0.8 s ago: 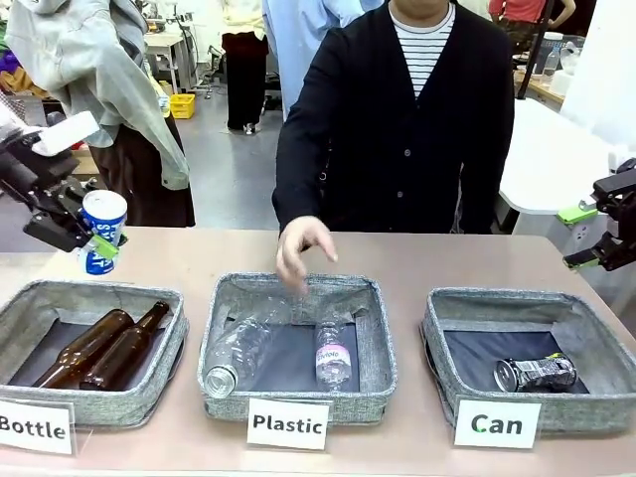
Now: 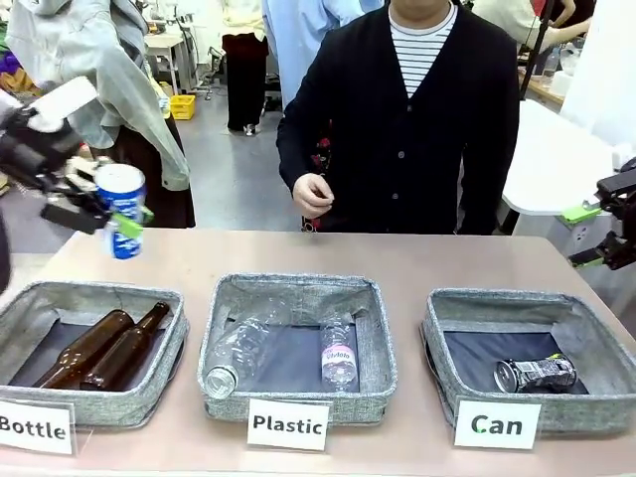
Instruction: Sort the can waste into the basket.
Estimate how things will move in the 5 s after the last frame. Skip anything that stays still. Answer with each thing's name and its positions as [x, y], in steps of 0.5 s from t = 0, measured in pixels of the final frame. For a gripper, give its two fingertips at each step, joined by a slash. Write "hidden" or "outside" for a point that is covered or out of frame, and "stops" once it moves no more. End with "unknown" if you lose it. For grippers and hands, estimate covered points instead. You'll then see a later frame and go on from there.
blue and white Pocari Sweat can: [122, 212] [302, 255] [449, 270] [506, 254] [504, 268] [500, 304] [480, 349] stops
dented black can: [536, 374] [536, 374] [536, 374] [536, 374] [536, 374] [538, 374] [547, 377] stops
robot's left gripper: [134, 232]/[143, 220] [285, 280]/[296, 268] [485, 304]/[486, 290] [530, 275]/[524, 262] [521, 284]/[514, 263] [526, 294]/[513, 261] [526, 290]/[512, 254] [429, 236]/[409, 219] [280, 155]/[263, 171] [127, 172]/[139, 203] [107, 186]/[122, 215]
robot's right gripper: [569, 263]/[562, 219] outside outside outside outside outside outside outside [495, 256]/[489, 212] [442, 225]/[442, 177] [442, 226]/[443, 179]

